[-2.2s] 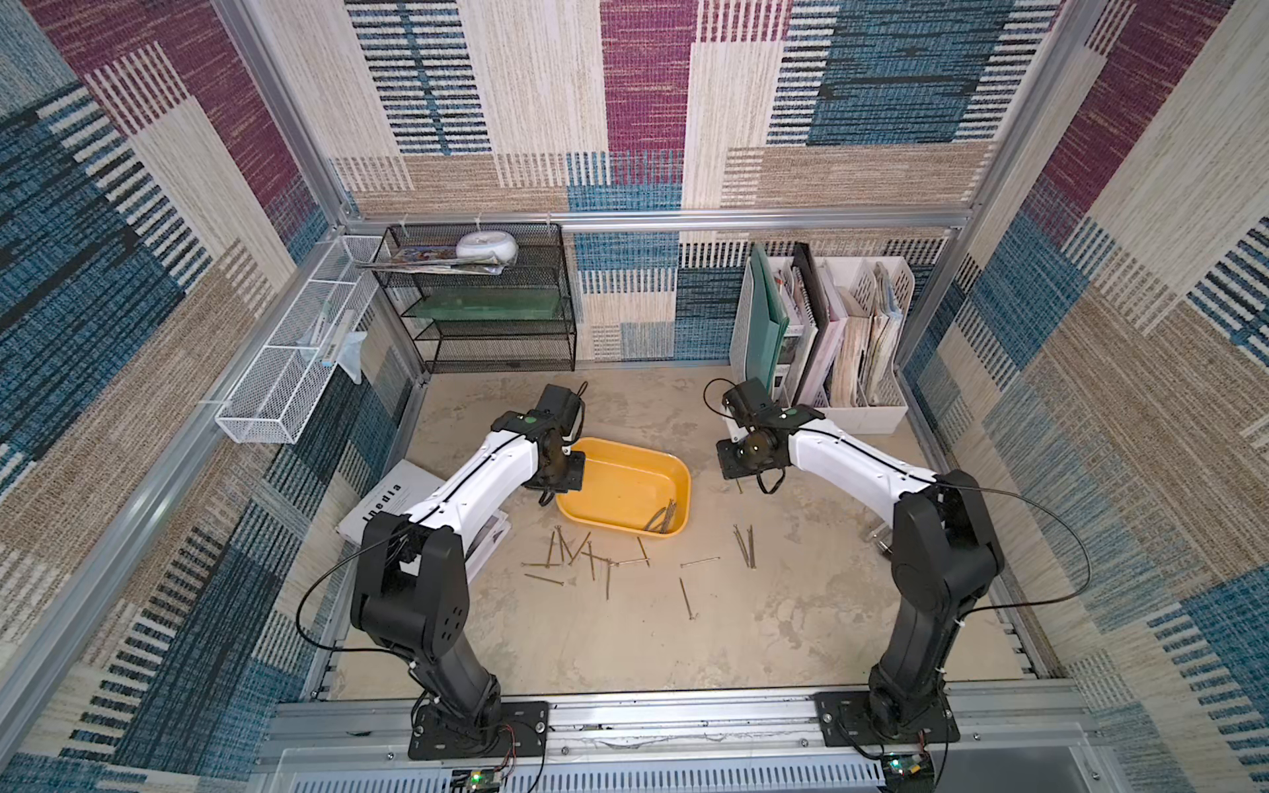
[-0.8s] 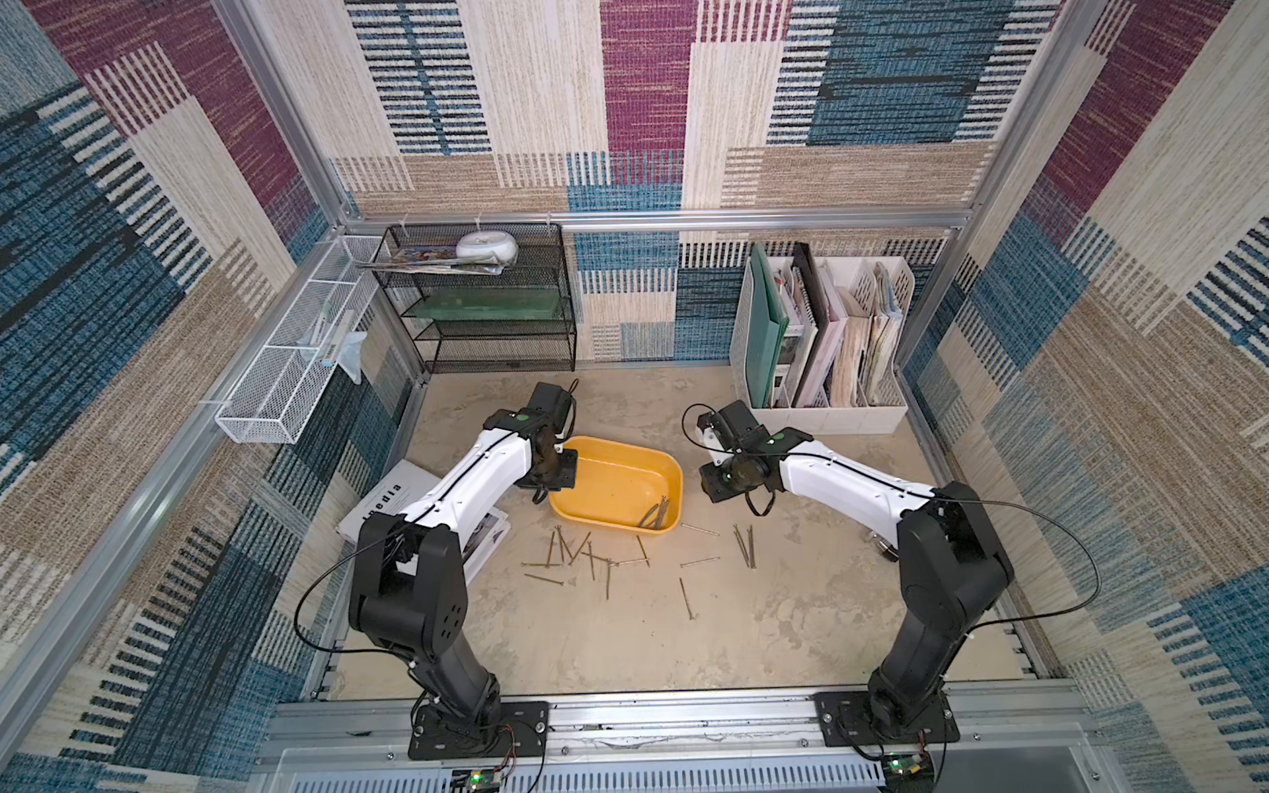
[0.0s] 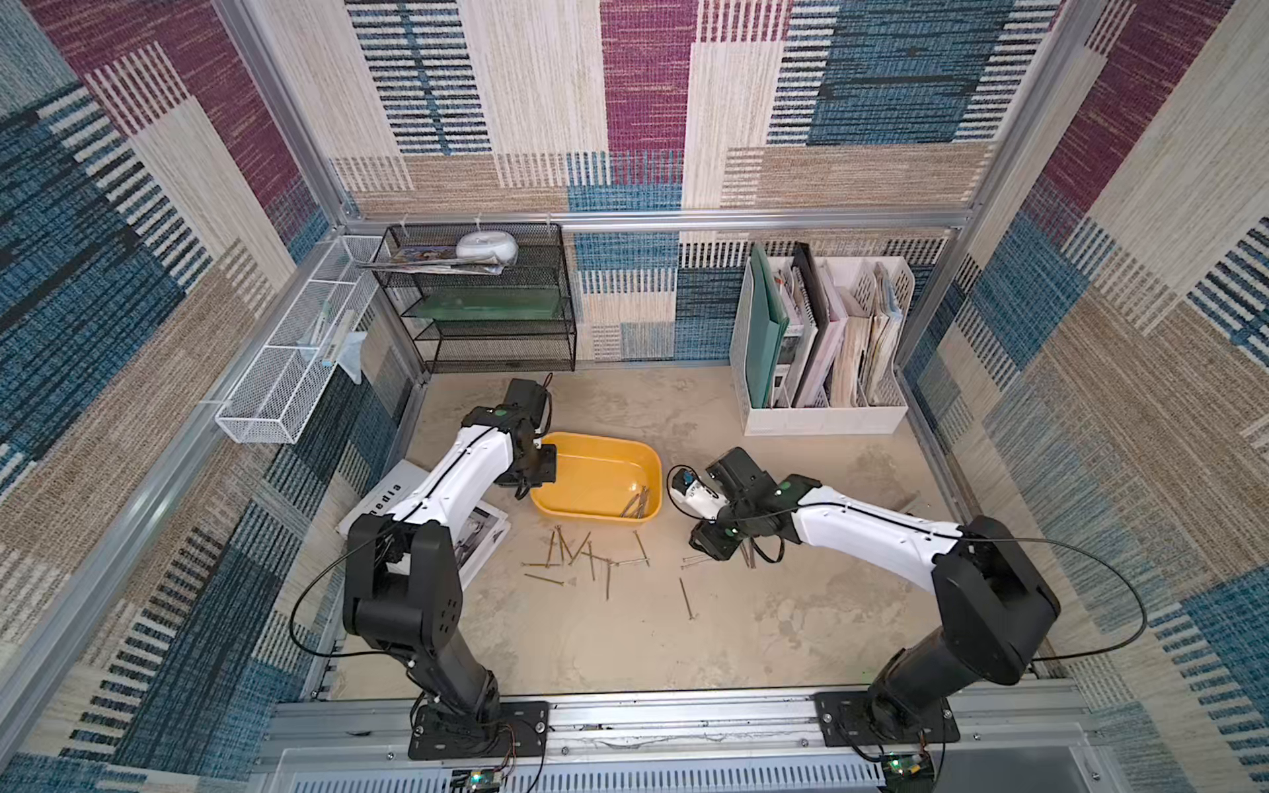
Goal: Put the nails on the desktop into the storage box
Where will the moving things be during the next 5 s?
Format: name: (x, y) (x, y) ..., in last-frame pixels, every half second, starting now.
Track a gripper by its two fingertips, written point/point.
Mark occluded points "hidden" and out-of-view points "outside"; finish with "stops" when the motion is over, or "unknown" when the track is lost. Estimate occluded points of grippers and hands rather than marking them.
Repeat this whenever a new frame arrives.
robot's right gripper: (691, 545)/(704, 527) (697, 565)/(708, 544) (694, 569)/(702, 547) (691, 569)/(694, 559) (693, 550)/(694, 547) (705, 550)/(708, 544) (709, 548)/(710, 546) (709, 541)/(710, 539) (708, 547)/(714, 539) (714, 550)/(720, 542) (718, 552)/(722, 547)

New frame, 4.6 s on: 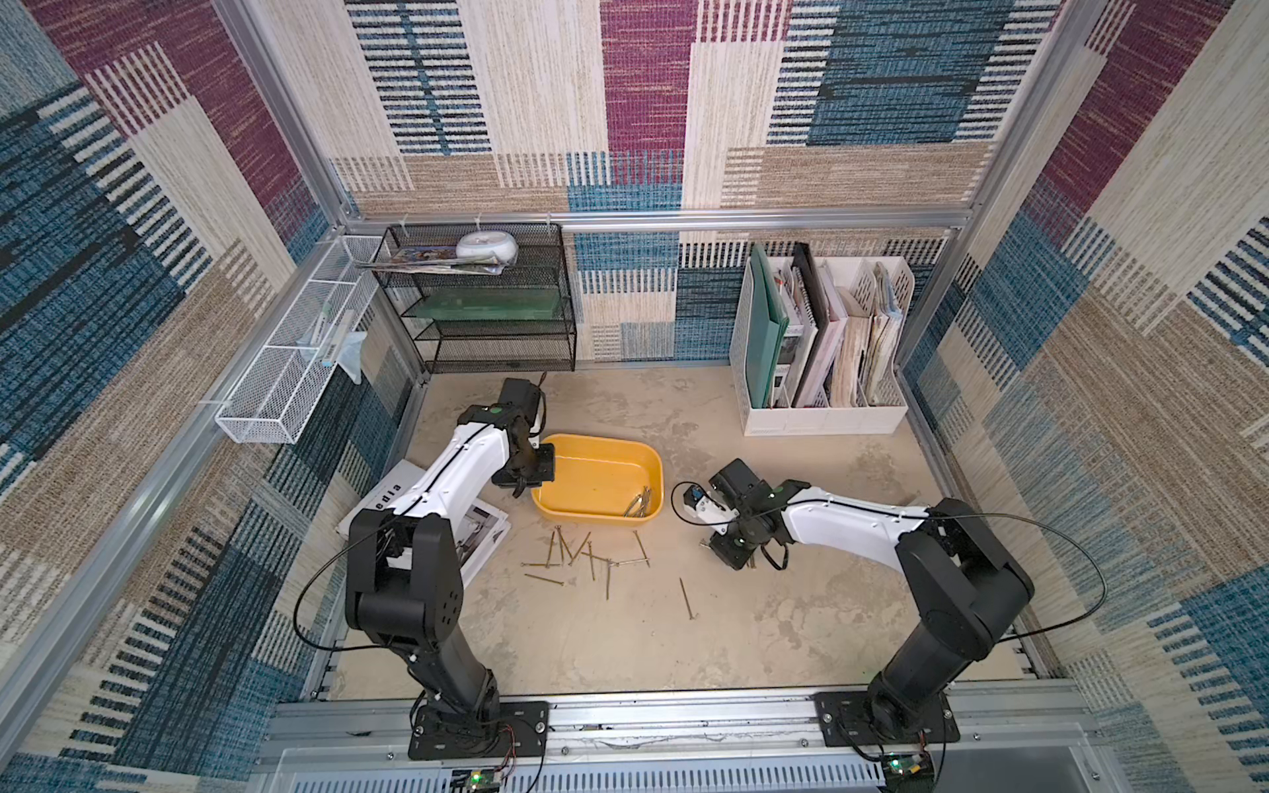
metal nail: (714, 551) (714, 551) (710, 550) (708, 549) (708, 549) (708, 549) (708, 549) (708, 549) (708, 549) (712, 549) (697, 532)
robot's right gripper: (716, 553)/(722, 545) (719, 552)/(721, 548) (718, 546)/(719, 544) (686, 492)/(688, 491) (620, 481)/(621, 481) (606, 488)/(607, 489) (627, 470)/(639, 472) (694, 534)/(709, 530) (695, 544)/(710, 537) (698, 542)/(699, 541) (700, 501)/(702, 500)

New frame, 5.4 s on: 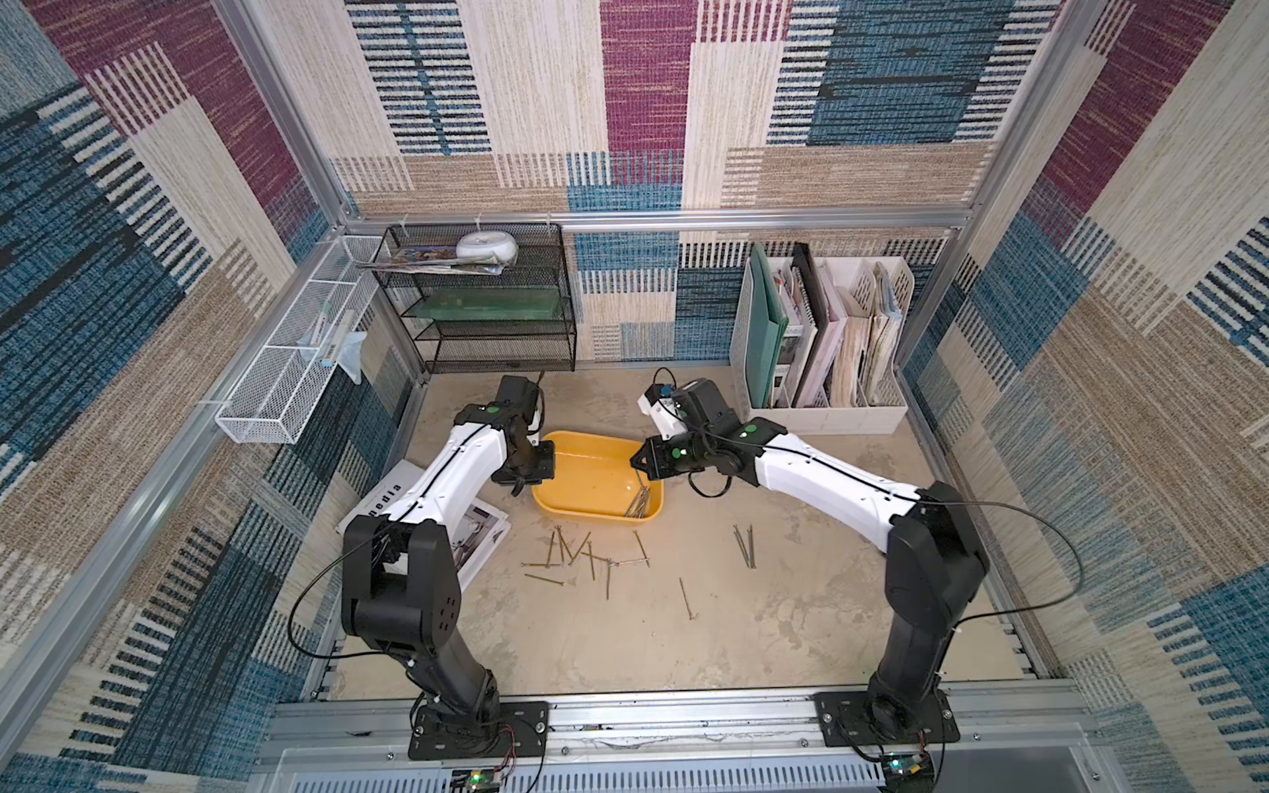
metal nail: (640, 484) (619, 498) (635, 502) stops
metal nail: (752, 545) (752, 545) (752, 545) (752, 545) (752, 545) (754, 545) (755, 541) (755, 539) (755, 543) (756, 543) (740, 516)
robot's right gripper: (631, 463)/(633, 462) (600, 471)/(602, 472) (674, 469)/(691, 470) (759, 541)/(769, 540) (748, 536)/(761, 535) (749, 542)/(755, 542) (749, 527)/(751, 526) (747, 530)/(756, 529) (749, 533)/(759, 531) (752, 541)/(760, 539) (769, 510)/(771, 510)

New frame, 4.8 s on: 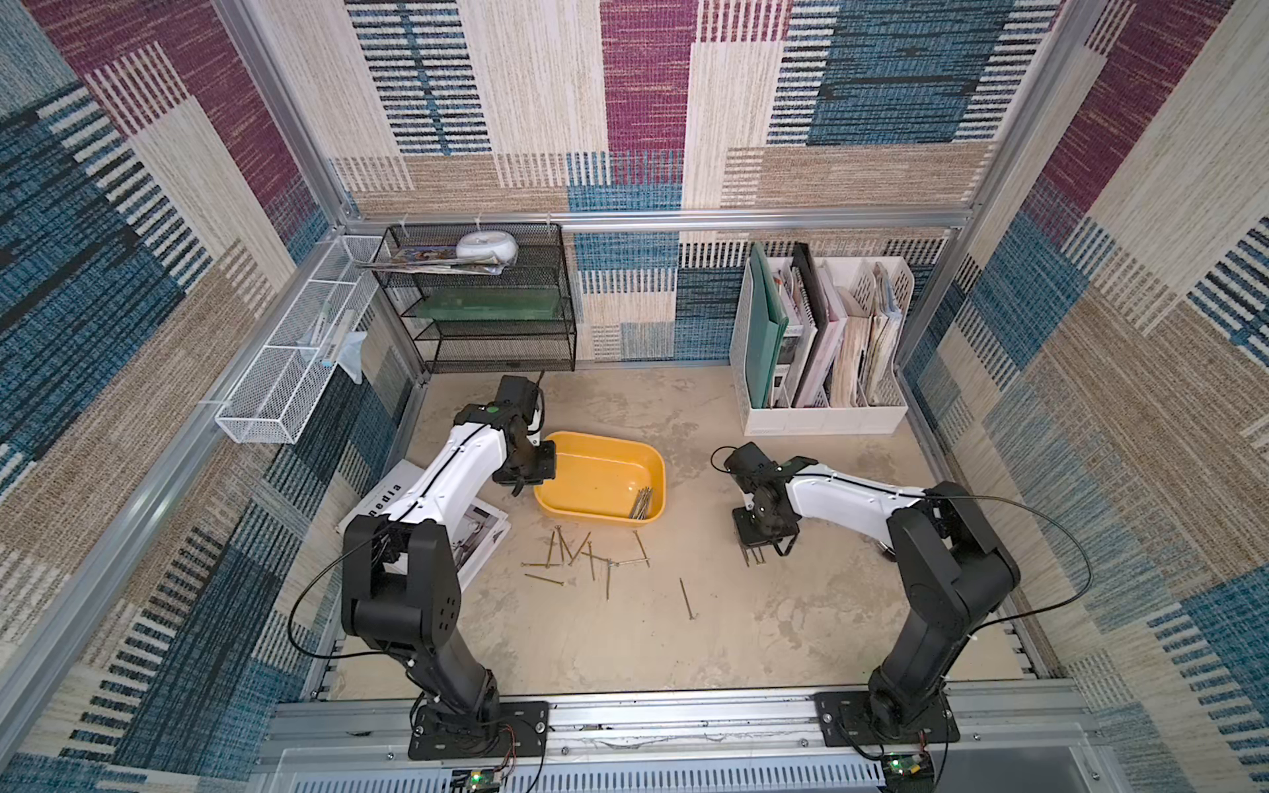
metal nail: (757, 543) (702, 469) (624, 483) (638, 504) stops
metal nail: (749, 543) (749, 543) (749, 543) (749, 543) (749, 543) hidden hidden (692, 472) (609, 474) (611, 486) (634, 504)
robot's right gripper: (757, 540)/(759, 539) (693, 460)/(694, 459) (618, 474)/(619, 474) (656, 463)/(670, 464) (742, 545)/(760, 540) (751, 555)/(765, 551) (756, 548)/(758, 547) (678, 462)/(679, 462) (608, 480)/(609, 480) (607, 494)/(614, 495) (682, 505)/(699, 504)

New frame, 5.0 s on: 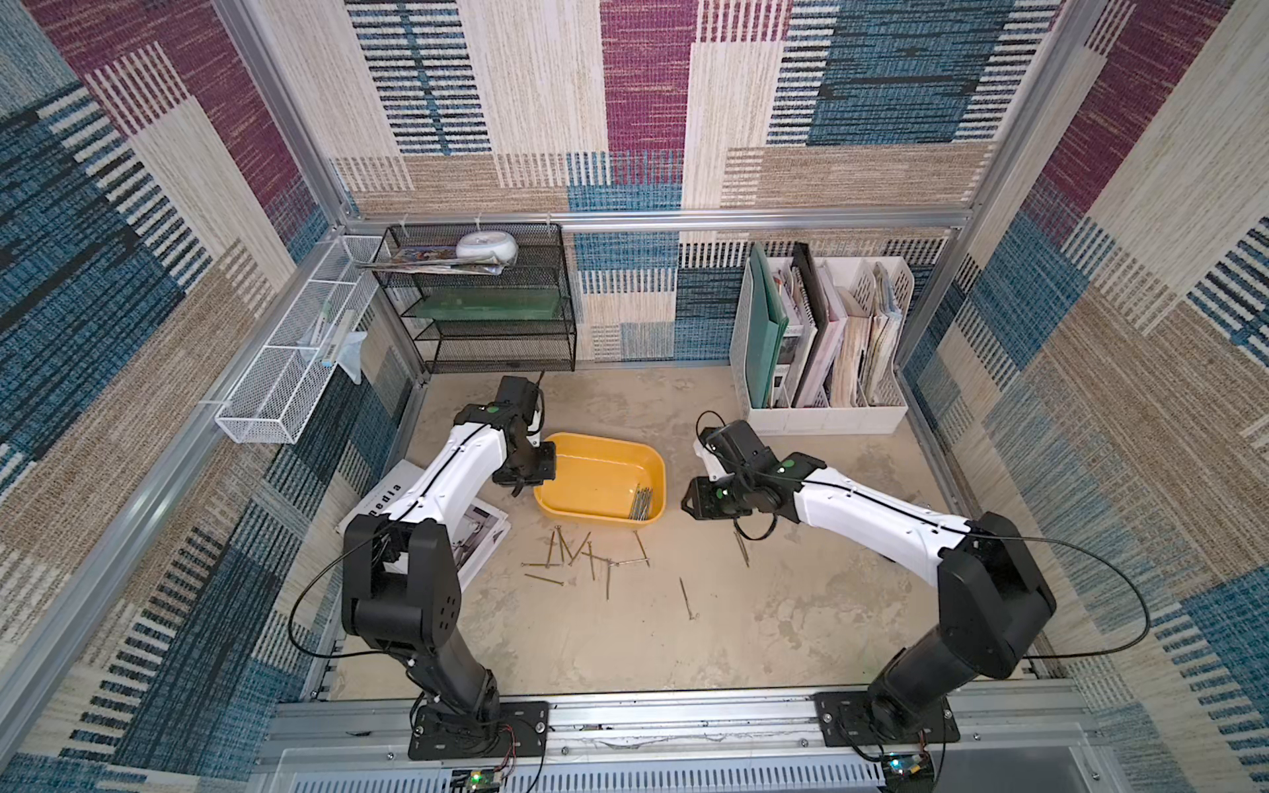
robot's right gripper: (682, 505)/(699, 504) (732, 545)/(747, 541) (739, 536)/(741, 535) (732, 529)/(746, 526) (737, 534)/(752, 531) (744, 547)/(760, 546) (740, 537)/(757, 538) (739, 529)/(746, 529) stops

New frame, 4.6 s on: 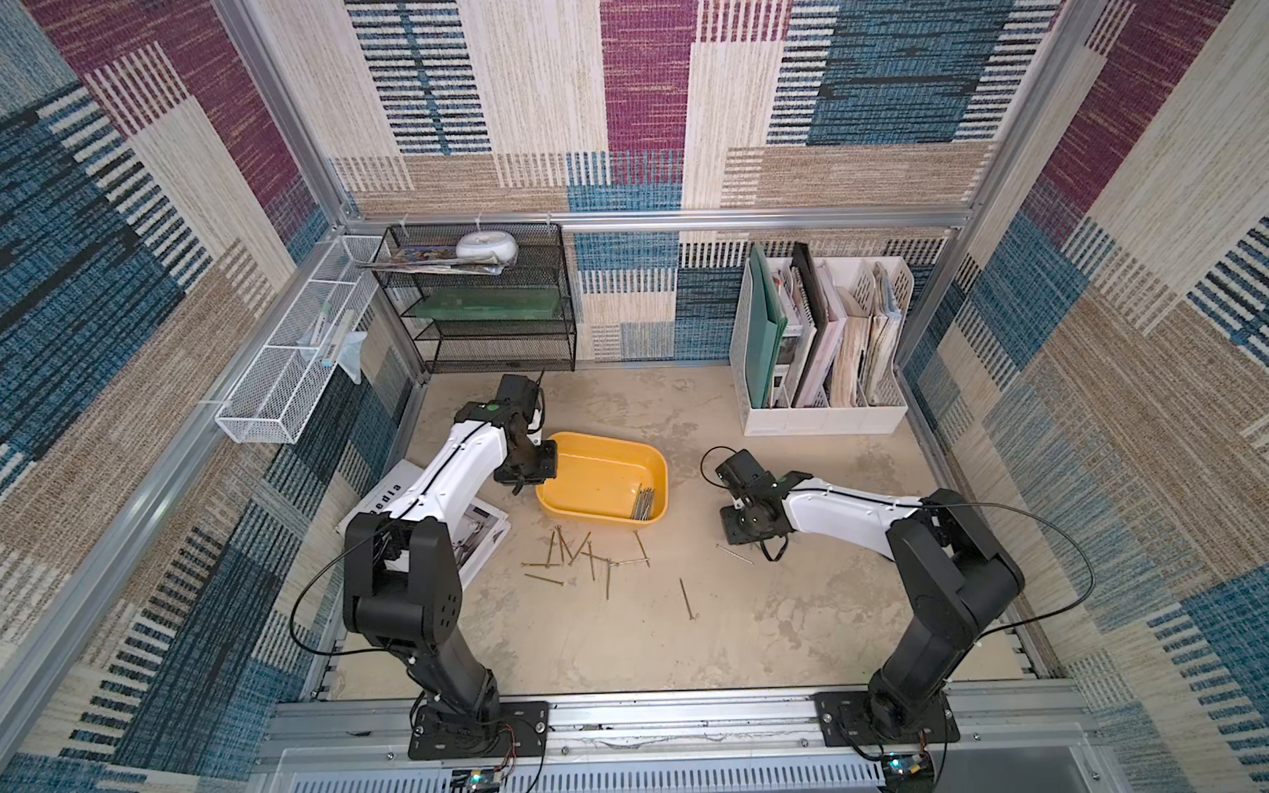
metal nail: hidden hidden (692, 499) (637, 500) stops
metal nail: hidden hidden (753, 613) (782, 627) (805, 627) (815, 624) (817, 628) (813, 629) (801, 634) (779, 605) (683, 496)
robot's right gripper: (735, 538)/(747, 535) (737, 535)/(739, 535) (685, 474)/(686, 474) (604, 480)/(605, 481) (626, 467)/(638, 469) (763, 581)/(798, 583) (784, 608)/(824, 615) (790, 624)/(816, 629) (799, 630)/(800, 630) (774, 598)/(776, 598) (677, 475)/(679, 475)

